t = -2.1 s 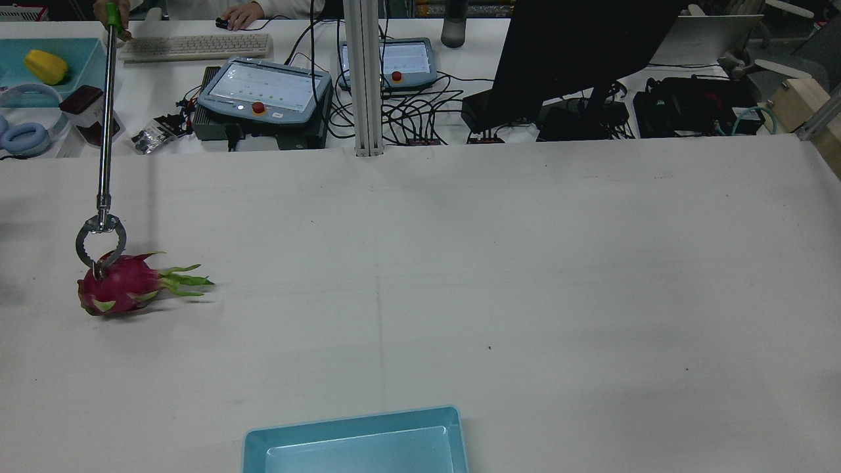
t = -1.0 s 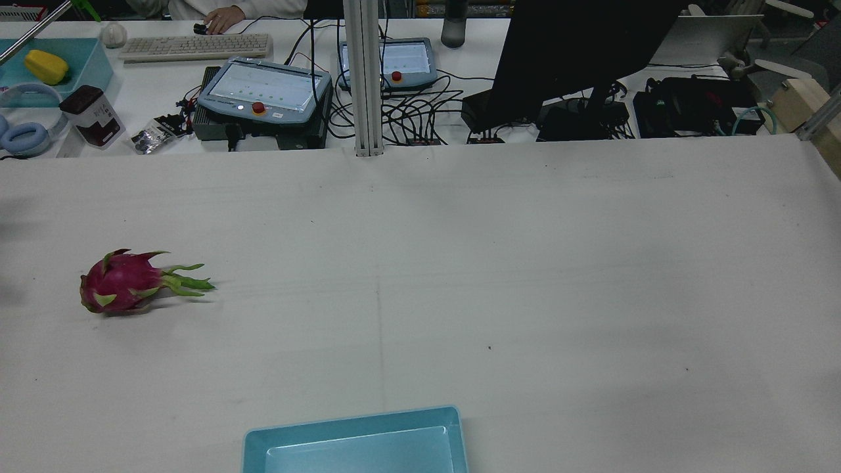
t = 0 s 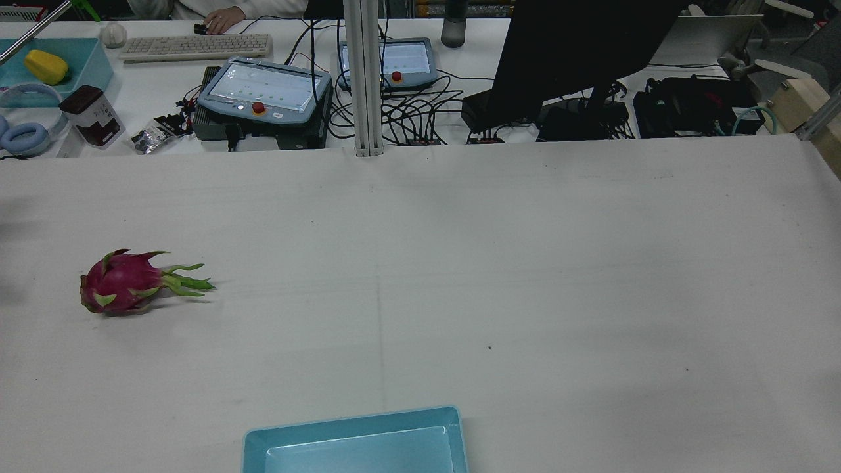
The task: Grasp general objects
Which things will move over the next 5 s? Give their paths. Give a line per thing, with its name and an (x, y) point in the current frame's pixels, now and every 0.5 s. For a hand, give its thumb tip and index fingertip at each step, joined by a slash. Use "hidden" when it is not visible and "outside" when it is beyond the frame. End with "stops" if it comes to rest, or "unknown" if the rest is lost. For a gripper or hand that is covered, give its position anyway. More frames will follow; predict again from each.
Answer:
white five-fingered robot hand: outside outside outside outside outside (8, 289)/(22, 205) (62, 323)/(92, 233) (119, 345)/(144, 238) (118, 338)/(137, 220) (113, 333)/(126, 216) (117, 330)/(127, 216)

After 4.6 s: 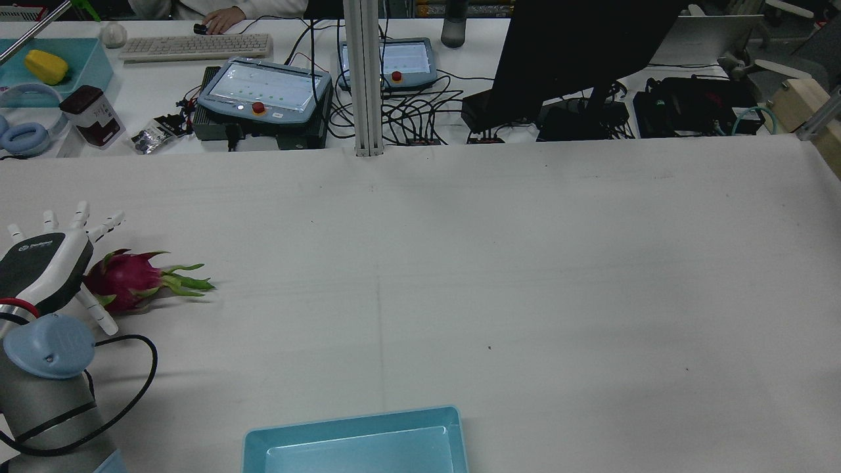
pink dragon fruit: (133, 281) (133, 281) (133, 281) (133, 281) (131, 281) (130, 281) (129, 281) (129, 282) (133, 277) (138, 270) (138, 238)
white five-fingered robot hand: (112, 331)/(122, 215) (119, 330)/(129, 216) (126, 329)/(136, 216) (133, 329)/(142, 217) (135, 331)/(139, 220) (137, 332)/(137, 223) (136, 333)/(130, 246) (132, 335)/(130, 256) (138, 329)/(131, 251) (147, 321)/(133, 245) (147, 298)/(130, 204)
human hand on the left: outside outside outside outside outside outside (95, 11)/(83, 17) (97, 13)/(86, 20) (98, 16)/(90, 25) stops

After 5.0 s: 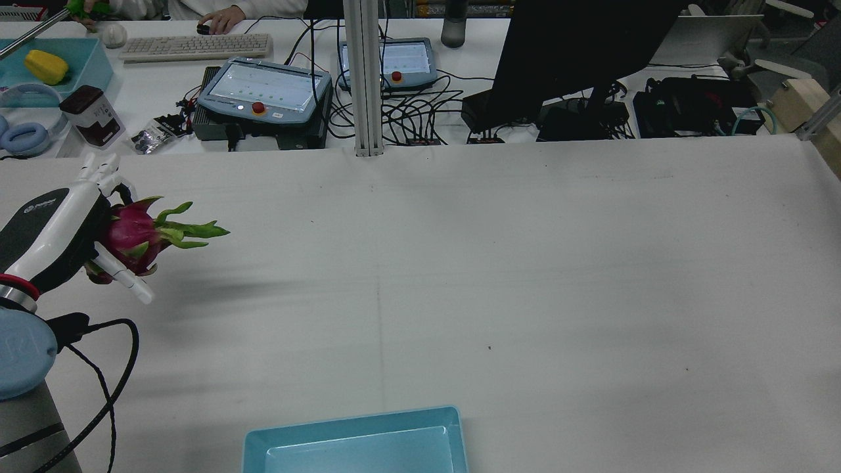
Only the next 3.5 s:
pink dragon fruit: (138, 238) (215, 248) (315, 301) (404, 389) (427, 441) (434, 463) (435, 468) (429, 471)
white five-fingered robot hand: (147, 298)/(130, 204) (201, 318)/(224, 208) (279, 376)/(335, 259) (355, 453)/(428, 347) (375, 472)/(455, 408) (380, 472)/(467, 439) (381, 472)/(467, 448) (379, 472)/(470, 457)

